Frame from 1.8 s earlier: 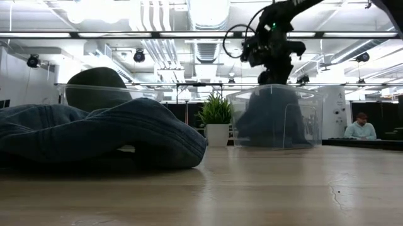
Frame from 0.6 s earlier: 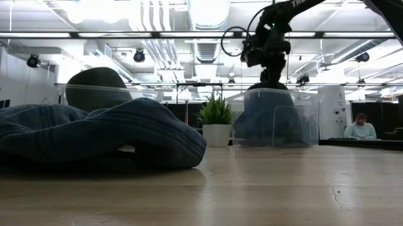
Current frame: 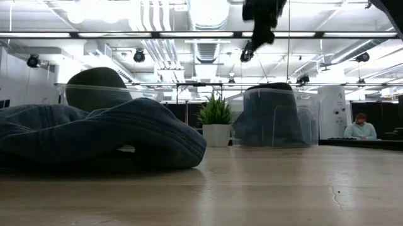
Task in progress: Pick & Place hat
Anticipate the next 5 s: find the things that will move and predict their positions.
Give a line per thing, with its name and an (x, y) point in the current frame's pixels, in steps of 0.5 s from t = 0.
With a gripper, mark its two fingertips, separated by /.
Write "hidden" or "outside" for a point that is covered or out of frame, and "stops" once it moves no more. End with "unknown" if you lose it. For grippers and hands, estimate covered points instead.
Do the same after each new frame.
blue denim baseball cap: (100, 134) (100, 134) (100, 134) (100, 134) (100, 135) (100, 139) (100, 129) (102, 99) (104, 70) (108, 64) (114, 64)
robot's left gripper: outside outside (83, 18)/outside (63, 61)/(76, 48) (45, 112)/(55, 106) (44, 132)/(52, 124) (61, 101)/(61, 101) (107, 41)/(107, 41) (125, 26)/(125, 26) (130, 25)/(130, 25) (133, 25)/(133, 25)
robot's right gripper: (253, 44)/(253, 52) outside outside outside/(261, 0) outside outside outside outside outside outside outside/(215, 7)

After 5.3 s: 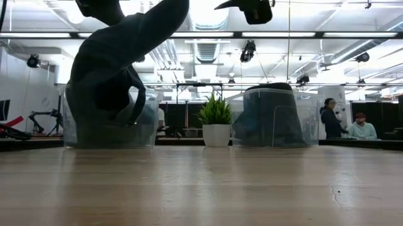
blue denim baseball cap: (117, 64) (126, 56) (135, 48) (161, 39) (213, 30) (254, 24) (270, 43) (264, 66) (271, 89) (277, 107) (277, 113)
robot's left gripper: (134, 24)/(134, 24) (144, 12)/(144, 12) (147, 6)/(147, 6) (152, 1)/outside outside outside outside outside outside (147, 3)/outside (148, 1)/outside
robot's right gripper: outside/(215, 6) outside/(192, 3) outside outside outside outside (284, 7)/(284, 7) (273, 42)/(273, 42) (281, 65)/(281, 65) (290, 85)/(290, 85) (284, 101)/(284, 102)

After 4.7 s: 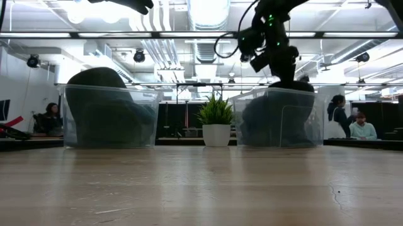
robot's left gripper: (148, 1)/outside (148, 1)/outside (148, 2)/outside (148, 2)/outside (149, 1)/outside outside outside outside outside outside outside
robot's right gripper: (289, 93)/(289, 93) (282, 104)/(282, 104) (279, 101)/(279, 102) (276, 79)/(276, 81) (260, 34)/(263, 43) (275, 4)/(275, 4) outside (273, 6)/(273, 6) (273, 7)/(273, 7) (273, 7)/(273, 7) (276, 13)/(276, 13)

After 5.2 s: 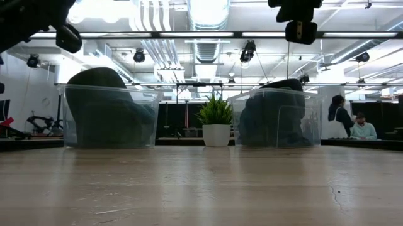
robot's left gripper: outside outside (82, 5)/(82, 5) (83, 30)/(83, 30) (91, 45)/(91, 45) stops
robot's right gripper: (279, 20)/(279, 20) (275, 15)/(275, 15) (272, 6)/(272, 6) outside outside outside outside outside outside (325, 30)/(325, 30) (326, 50)/(326, 50)

